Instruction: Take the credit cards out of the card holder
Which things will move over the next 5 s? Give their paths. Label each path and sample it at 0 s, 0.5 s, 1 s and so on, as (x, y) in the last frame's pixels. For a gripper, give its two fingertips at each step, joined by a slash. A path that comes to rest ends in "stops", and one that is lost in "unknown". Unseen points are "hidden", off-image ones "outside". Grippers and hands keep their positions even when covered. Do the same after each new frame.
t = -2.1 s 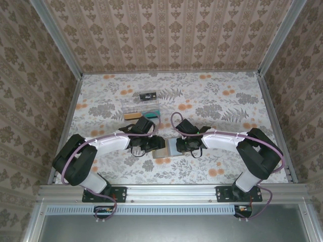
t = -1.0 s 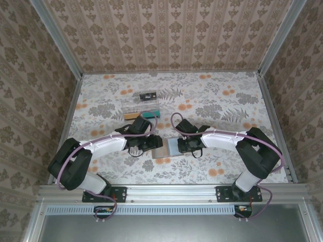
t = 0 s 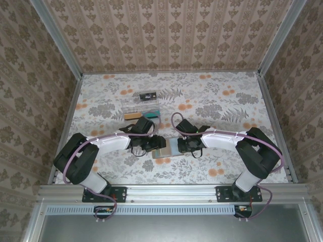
robot's left gripper: (158, 148)/(165, 146) (159, 148)/(167, 146) (155, 147)/(163, 145) (157, 148)/(164, 146) (159, 147)/(168, 145) (160, 146)/(173, 143) (158, 146)/(170, 144) (158, 144)/(160, 144) (157, 148)/(158, 148) stops
robot's right gripper: (181, 149)/(184, 148) (181, 149)/(184, 148) (181, 149)/(184, 148) (181, 149)/(184, 148) (181, 149)/(184, 148) (181, 149)/(184, 148) (181, 146)/(185, 146) (171, 140)/(174, 140) (167, 145)/(169, 145) (167, 147)/(170, 147) (169, 147)/(169, 147)

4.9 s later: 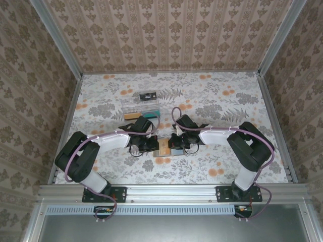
orange credit card: (164, 147) (167, 146) (165, 146) (166, 146) (170, 143) (175, 135) (177, 123) (175, 112) (174, 110) (169, 111) (154, 114)
robot's left gripper: (157, 149)/(158, 149) (158, 149)/(158, 149) (158, 149)/(158, 149) (158, 149)/(158, 149) (158, 149)/(158, 148) (152, 140)/(160, 137) (156, 120)/(161, 116) (164, 112)/(165, 109) (169, 111)/(170, 110) (168, 112)/(168, 112) (151, 114)/(151, 114)
robot's right gripper: (169, 147)/(169, 147) (172, 147)/(172, 147) (169, 147)/(171, 147) (169, 146)/(169, 146) (177, 144)/(177, 144) (181, 140)/(181, 140) (181, 120)/(181, 120) (179, 111)/(179, 112) (178, 110)/(178, 110) (176, 110)/(181, 114) (178, 112)/(188, 116)

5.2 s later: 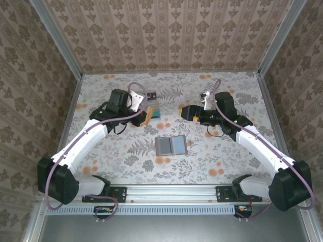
orange credit card: (149, 115) hidden hidden hidden hidden hidden hidden (134, 115) stops
robot's left gripper: (145, 115)/(146, 115) (136, 116)/(136, 116) (132, 117)/(132, 117) (131, 117)/(131, 117) (132, 118)/(132, 118) (133, 117)/(133, 117) (131, 114)/(132, 118) (129, 109)/(130, 113) (127, 105)/(131, 112) (114, 94)/(131, 104) (106, 104)/(120, 103)
robot's right gripper: (180, 113)/(191, 116) (182, 114)/(194, 117) (182, 114)/(194, 117) (180, 113)/(192, 116) (179, 113)/(191, 116) (179, 112)/(191, 116) (179, 112)/(191, 116) (179, 111)/(190, 115) (179, 111)/(190, 115) (170, 120)/(183, 122) (168, 132)/(177, 131)

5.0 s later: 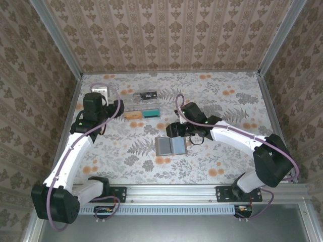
robot's left gripper: (105, 104)/(120, 103) (136, 132)/(143, 131) (153, 143)/(158, 142) (157, 145)/(162, 144) (159, 145)/(164, 143) (162, 144)/(171, 142) (171, 140)/(178, 138) (171, 139)/(179, 138) (162, 136)/(169, 134) (158, 144)/(158, 144) (157, 147)/(157, 147)
robot's right gripper: (168, 132)/(177, 131) (180, 144)/(185, 143) (180, 147)/(184, 147) (180, 147)/(184, 147) (180, 147)/(184, 147) (180, 147)/(184, 147) (181, 146)/(186, 146) (184, 142)/(190, 142) (182, 141)/(187, 141) (170, 144)/(173, 144) (168, 145)/(170, 145)

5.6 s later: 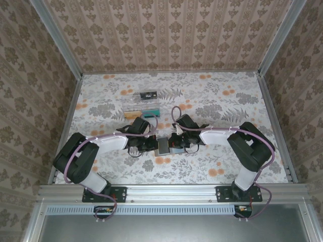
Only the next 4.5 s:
black credit card: (163, 145) (168, 144) (168, 145) (168, 146) (169, 146) (175, 145) (180, 142) (175, 127) (170, 120) (168, 117)
robot's left gripper: (157, 148)/(157, 148) (157, 148)/(157, 148) (157, 148)/(157, 148) (157, 148)/(157, 148) (156, 148)/(156, 148) (156, 148)/(156, 148) (149, 145)/(155, 143) (153, 126)/(158, 122) (159, 121)/(162, 117) (161, 120)/(163, 118)
robot's right gripper: (169, 146)/(169, 146) (173, 144)/(174, 144) (169, 143)/(172, 144) (170, 145)/(170, 145) (174, 147)/(175, 147) (180, 145)/(180, 145) (184, 140)/(184, 141) (180, 126)/(180, 127) (175, 120)/(175, 120) (173, 117)/(173, 118)

